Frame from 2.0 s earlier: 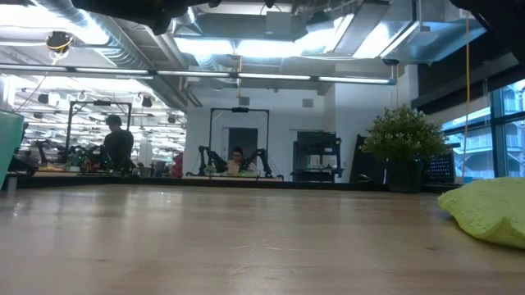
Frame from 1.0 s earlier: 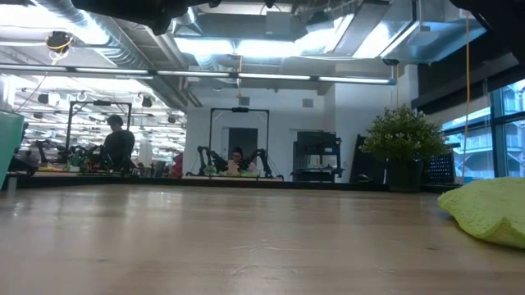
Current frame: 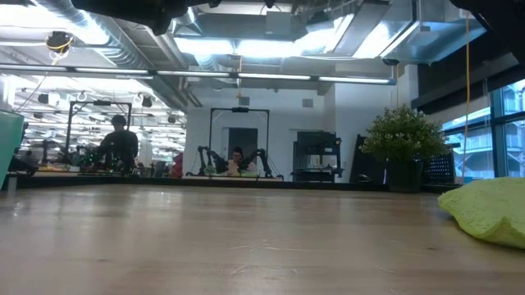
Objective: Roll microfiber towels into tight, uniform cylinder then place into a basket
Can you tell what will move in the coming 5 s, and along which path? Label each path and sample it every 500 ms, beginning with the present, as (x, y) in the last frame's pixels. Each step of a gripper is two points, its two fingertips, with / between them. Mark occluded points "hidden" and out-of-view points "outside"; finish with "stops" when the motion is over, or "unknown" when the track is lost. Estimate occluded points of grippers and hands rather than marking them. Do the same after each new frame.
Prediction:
robot's left gripper: outside outside outside outside (57, 49)/outside (245, 46)/outside (389, 108)/(388, 94) (431, 129)/(463, 126) (456, 116)/(488, 111) (519, 138)/outside (497, 181)/outside

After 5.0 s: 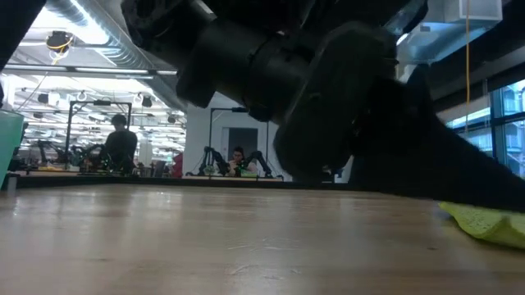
lime green microfiber towel: (494, 211) (494, 211) (496, 210) (480, 205) (388, 182) (296, 160) (262, 158) (258, 159) (253, 161) (248, 141) (249, 110)
robot's left gripper: (497, 181)/outside (497, 180)/outside (497, 220)/outside (484, 231)/(486, 233) (357, 128)/(357, 128) (287, 39)/(287, 39) (269, 48)/(269, 48) (265, 48)/(265, 48) (259, 54)/(259, 54) (228, 73)/(228, 73) (206, 24)/(206, 24)
robot's right gripper: outside outside outside outside outside outside (343, 49)/(338, 64) (301, 201)/(296, 190) (284, 216)/(282, 206) (285, 178)/(285, 177) (316, 20)/(316, 20)

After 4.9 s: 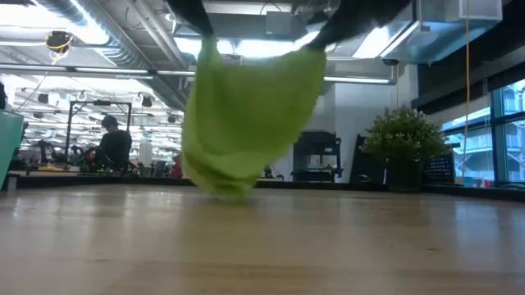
lime green microfiber towel: (246, 113) (258, 100) (271, 117) (264, 141) (260, 156) (259, 171) (266, 179) (268, 188) (267, 193) (265, 194) (259, 194)
robot's left gripper: (211, 35)/(211, 35) (201, 27)/(201, 27) (202, 48)/(202, 48) (155, 87)/(155, 87) (111, 112)/(111, 112) (160, 128)/(160, 128) (178, 164)/(178, 164) (181, 165)/(182, 165) (182, 164)/(184, 166) (197, 189)/(196, 192) (182, 201)/(179, 202)
robot's right gripper: (309, 41)/(309, 41) (318, 5)/(318, 5) (325, 27)/(325, 27) (366, 75)/(366, 75) (390, 118)/(389, 119) (362, 145)/(363, 145) (351, 150)/(351, 149) (345, 161)/(345, 161) (337, 157)/(342, 156) (330, 170)/(331, 175) (328, 199)/(331, 198)

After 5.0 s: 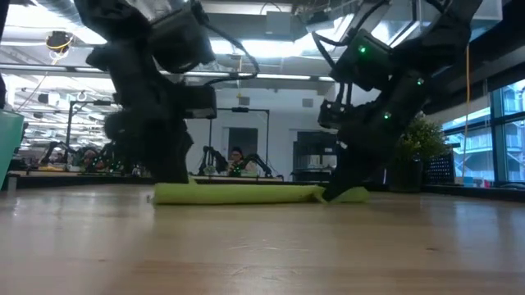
lime green microfiber towel: (259, 194) (245, 196) (237, 197) (226, 200) (226, 200) (224, 200) (226, 199) (230, 177) (242, 178) (254, 186) (253, 188)
robot's left gripper: (182, 201)/(179, 202) (180, 170)/(177, 173) (160, 196)/(158, 199) (171, 191)/(167, 192) (173, 131)/(169, 131) (169, 124)/(164, 122) stops
robot's right gripper: (328, 199)/(331, 198) (312, 163)/(314, 163) (315, 194)/(318, 191) (312, 183)/(315, 176) (305, 146)/(291, 142) (271, 204)/(258, 188) (255, 206)/(253, 201) (246, 127)/(246, 126) (265, 149)/(266, 149) (282, 163)/(282, 163) (281, 168)/(288, 165)

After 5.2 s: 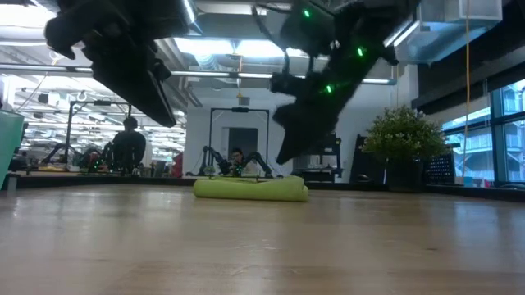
lime green microfiber towel: (253, 189) (253, 189) (254, 189) (253, 189) (249, 189) (251, 189) (251, 188) (254, 183) (261, 184) (268, 188) (271, 181)
robot's left gripper: (174, 126)/(170, 125) (178, 127)/(175, 126) (179, 126)/(176, 126) (180, 127)/(176, 126) (192, 172)/(189, 177) (199, 192)/(195, 198) (195, 191)/(194, 192) (222, 155)/(222, 155) (234, 161)/(234, 161) (231, 189)/(231, 189) (226, 194)/(226, 194)
robot's right gripper: (278, 158)/(286, 153) (288, 173)/(285, 166) (299, 193)/(297, 182) (297, 197)/(297, 196) (296, 199)/(296, 199) (297, 199)/(297, 199) (298, 200)/(298, 200) (298, 200)/(298, 200) (296, 199)/(296, 199) (296, 197)/(296, 197) (290, 147)/(290, 147)

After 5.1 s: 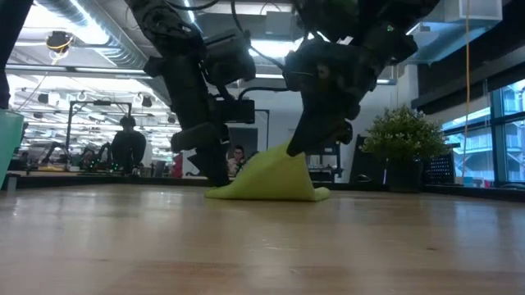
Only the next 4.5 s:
robot's left gripper: (225, 194)/(225, 194) (223, 196)/(223, 196) (230, 176)/(230, 176) (234, 179)/(234, 181) (235, 154)/(236, 157) (261, 157)/(262, 159) (262, 188)/(263, 192) (257, 195)/(257, 198) (252, 202)/(252, 204) (252, 202)/(252, 205)
robot's right gripper: (289, 148)/(289, 148) (305, 182)/(305, 182) (316, 193)/(316, 194) (316, 194)/(318, 195) (312, 192)/(321, 195) (310, 191)/(320, 195) (314, 179)/(322, 183) (314, 134)/(318, 139) (330, 171)/(320, 165) (312, 196)/(307, 183)

